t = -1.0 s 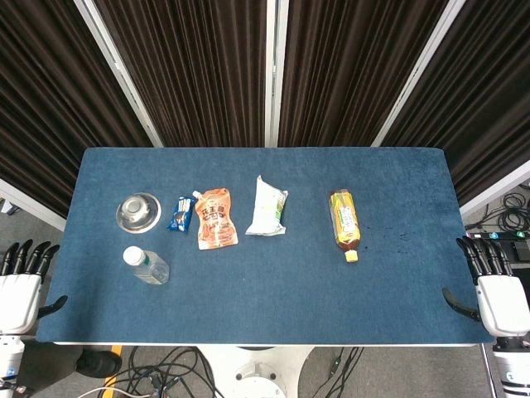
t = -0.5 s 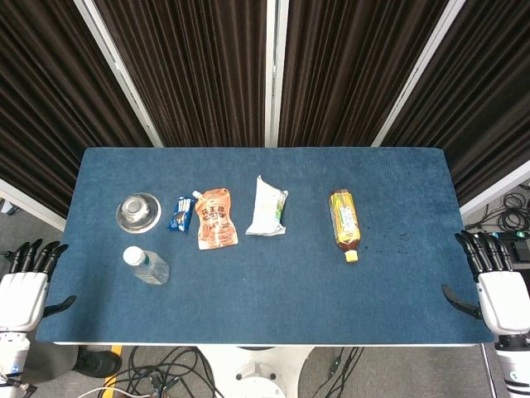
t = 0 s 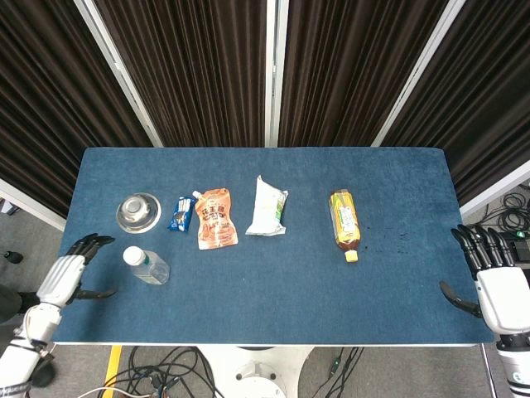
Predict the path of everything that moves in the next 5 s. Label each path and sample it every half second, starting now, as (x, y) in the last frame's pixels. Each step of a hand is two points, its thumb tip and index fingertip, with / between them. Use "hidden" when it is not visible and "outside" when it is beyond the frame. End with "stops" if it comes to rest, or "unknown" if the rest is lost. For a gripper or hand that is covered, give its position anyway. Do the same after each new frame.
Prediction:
clear plastic bottle: (149, 267) (149, 267) (149, 267) (152, 265) (193, 262) (232, 262) (253, 266) (259, 270) (261, 272) stops
white bottle cap: (133, 255) (133, 255) (133, 255) (140, 253) (192, 253) (246, 253) (271, 254) (279, 259) (281, 262) stops
left robot hand: (115, 291)/(114, 239) (148, 286)/(148, 240) (159, 288)/(159, 246) (163, 279)/(157, 248) (199, 278)/(196, 242) (233, 279)/(236, 242) (251, 283)/(256, 245) (257, 287)/(263, 248) (259, 289)/(265, 250) stops
right robot hand: (441, 283)/(451, 230) (441, 285)/(452, 233) (438, 287)/(450, 235) (428, 288)/(437, 234) (373, 278)/(367, 233) (320, 271)/(312, 236) (291, 276)/(284, 241) (285, 281)/(277, 245) (283, 284)/(275, 248) (282, 285)/(274, 250) (284, 290)/(275, 253)

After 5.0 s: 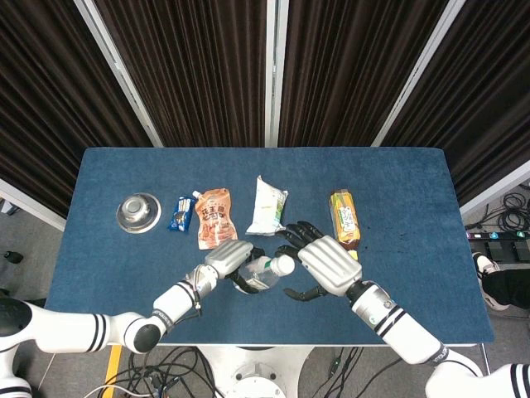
clear plastic bottle: (262, 274) (261, 274) (261, 273) (261, 274) (260, 274) (260, 274) (260, 274) (254, 266) (225, 265) (212, 267) (208, 266)
white bottle cap: (283, 265) (283, 265) (282, 264) (283, 265) (282, 265) (283, 265) (283, 264) (298, 252) (328, 251) (336, 255) (324, 263)
left robot hand: (258, 292)/(265, 252) (258, 292)/(265, 252) (258, 291)/(264, 251) (257, 292)/(265, 252) (257, 292)/(264, 252) (257, 292)/(264, 253) (257, 293)/(264, 253) (253, 285)/(256, 246) (217, 277)/(225, 243) (199, 271)/(211, 235) (163, 262)/(168, 210)
right robot hand: (284, 290)/(275, 253) (284, 285)/(276, 250) (289, 285)/(281, 251) (288, 284)/(278, 252) (291, 276)/(277, 250) (291, 274)/(276, 251) (289, 272)/(275, 250) (303, 261)/(290, 240) (331, 260)/(321, 240) (340, 264)/(331, 245) (329, 271)/(318, 252)

